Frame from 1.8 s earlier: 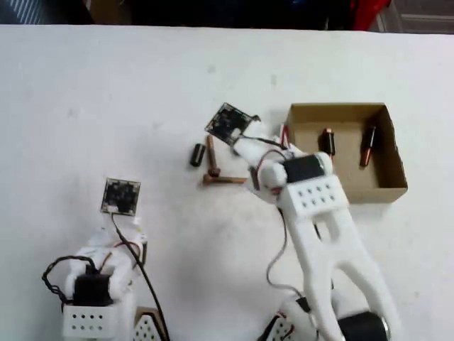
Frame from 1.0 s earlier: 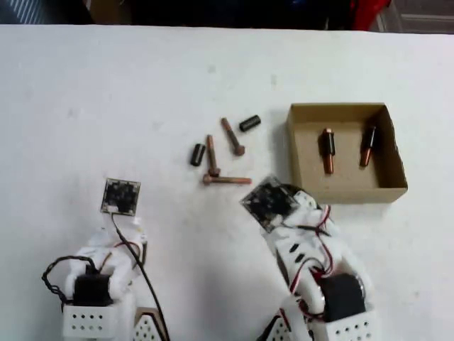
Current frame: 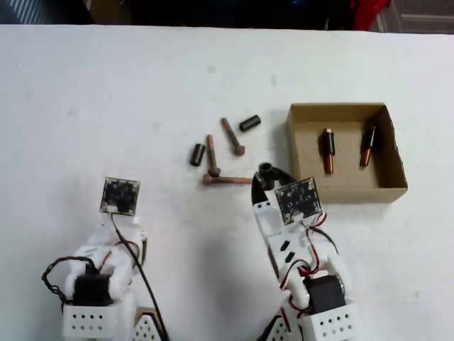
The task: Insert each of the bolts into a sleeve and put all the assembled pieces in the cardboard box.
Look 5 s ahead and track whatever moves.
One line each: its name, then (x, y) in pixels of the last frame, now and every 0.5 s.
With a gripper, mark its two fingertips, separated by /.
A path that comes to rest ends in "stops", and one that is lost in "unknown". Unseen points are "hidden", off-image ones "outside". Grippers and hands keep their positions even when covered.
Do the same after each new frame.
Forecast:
black sleeve: (267, 175) (268, 171) (270, 167) stops
copper bolt: (212, 156) (212, 156) (212, 156) (212, 156) (212, 156) (212, 156) (212, 156) (209, 153) (206, 152) (197, 144) (170, 144)
copper bolt: (227, 180) (227, 180) (227, 180) (227, 180) (227, 180) (227, 180) (227, 180) (220, 180) (216, 181) stops
left gripper: (120, 236)/(126, 237) (133, 215)/(140, 216) (146, 193)/(154, 196) (164, 173)/(175, 177) (191, 153)/(208, 160) (199, 151)/(221, 159) (202, 155)/(226, 164) (203, 155)/(217, 160) (201, 152)/(210, 156) (191, 146)/(199, 151) (161, 145)/(168, 153)
right gripper: (257, 174)/(273, 169) (258, 169)/(275, 164) (260, 164)/(276, 160) stops

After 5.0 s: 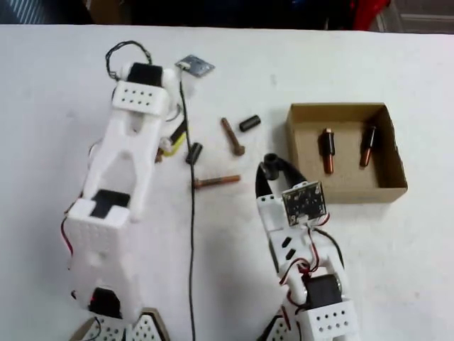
copper bolt: (170, 144) (145, 174) (144, 185) (145, 184) (146, 186) stops
left gripper: (161, 145)/(168, 153) (135, 178)/(140, 184) (133, 186)/(138, 193) (130, 183)/(131, 192) (130, 181)/(132, 190) (129, 178)/(132, 188) (129, 172)/(134, 184) (124, 166)/(134, 180) (122, 173)/(136, 187) (123, 182)/(135, 193) (121, 183)/(135, 193)

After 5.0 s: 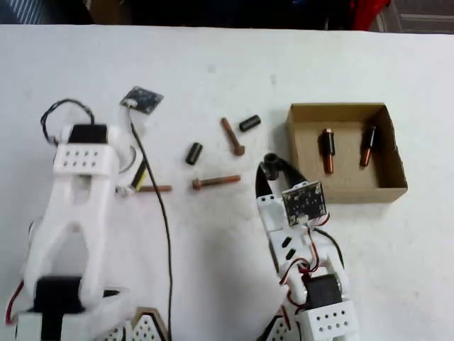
copper bolt: (146, 189) (146, 189) hidden hidden hidden (146, 188) (146, 186) (146, 180) (146, 178) (142, 180) (142, 180)
left gripper: (121, 183)/(135, 193) (121, 193)/(135, 204) (148, 203)/(160, 217) (143, 201)/(167, 202) (135, 198)/(168, 188) (129, 195)/(161, 181) (131, 193)/(160, 179) (130, 185)/(156, 171) (129, 181)/(153, 166) (129, 174)/(142, 165) (131, 173)/(139, 166)

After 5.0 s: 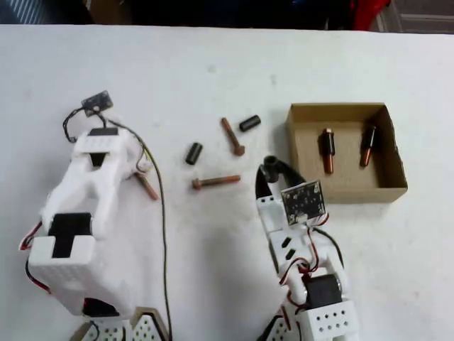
black sleeve: (271, 168) (271, 168) (266, 169) (243, 172) (225, 172) (219, 170) (219, 171) (219, 173) (219, 173) (219, 173) hidden
copper bolt: (142, 180) (140, 180) (141, 179) (146, 180) (148, 169) (145, 136) (151, 101) (178, 93) (193, 102) (206, 125) (214, 133)
left gripper: (131, 173)/(139, 166) (132, 173)/(140, 168) (137, 167)/(146, 167) (144, 167)/(152, 168) (145, 156)/(154, 157) (140, 124)/(151, 126) (143, 94)/(156, 97) (171, 91)/(187, 94) (185, 103)/(202, 105) (199, 124)/(216, 128) (206, 132)/(222, 136)
right gripper: (261, 166)/(277, 162) (261, 166)/(277, 162) (256, 168)/(272, 163) (233, 172)/(248, 165) (215, 172)/(230, 164) (209, 169)/(225, 161) (209, 171)/(225, 163) stops

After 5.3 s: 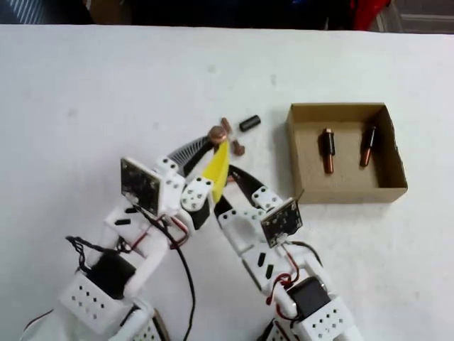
black sleeve: hidden (217, 176) (217, 177) (218, 178) (219, 181) (219, 183) (233, 178) (255, 177) (275, 176) (281, 169) (295, 155)
copper bolt: (218, 138) (217, 155) (216, 163) (217, 169) (219, 175) (219, 179) (233, 174) (255, 175) (276, 176) (282, 170) (295, 158)
left gripper: (210, 137)/(226, 141) (210, 153)/(226, 158) (208, 160)/(225, 166) (208, 160)/(232, 170) (182, 152)/(202, 161) (139, 140)/(145, 143) (125, 170)/(129, 170) (125, 199)/(129, 200) (126, 222)/(132, 223) (127, 229)/(133, 229) (127, 229)/(133, 229)
right gripper: (209, 173)/(225, 165) (208, 175)/(224, 166) (207, 176)/(223, 167) (207, 176)/(224, 167) (208, 178)/(225, 169) (208, 181)/(226, 173) (223, 174)/(240, 168) (245, 174)/(262, 169) (265, 174)/(282, 169) (271, 166)/(289, 162) (286, 154)/(302, 152)

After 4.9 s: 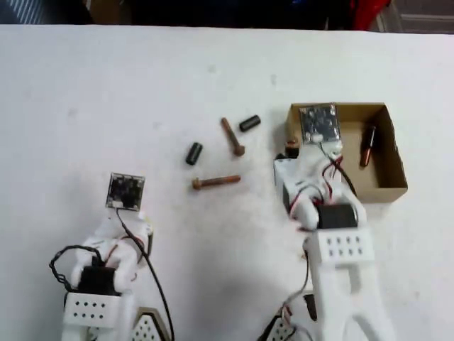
black sleeve: (292, 156) (306, 153) hidden hidden (311, 154) (311, 153) (312, 152) hidden hidden hidden (314, 151)
copper bolt: (292, 158) (306, 158) (310, 161) (312, 157) (311, 157) (311, 156) (312, 157) hidden hidden hidden (314, 157)
right gripper: (282, 155)/(299, 152) (299, 153)/(314, 152) (303, 156)/(317, 156) (305, 153)/(322, 152) (304, 150)/(334, 149) (306, 142)/(348, 140) (306, 133)/(351, 128) (269, 137)/(314, 122) (249, 137)/(291, 115) (245, 136)/(279, 107) (243, 134)/(269, 98)

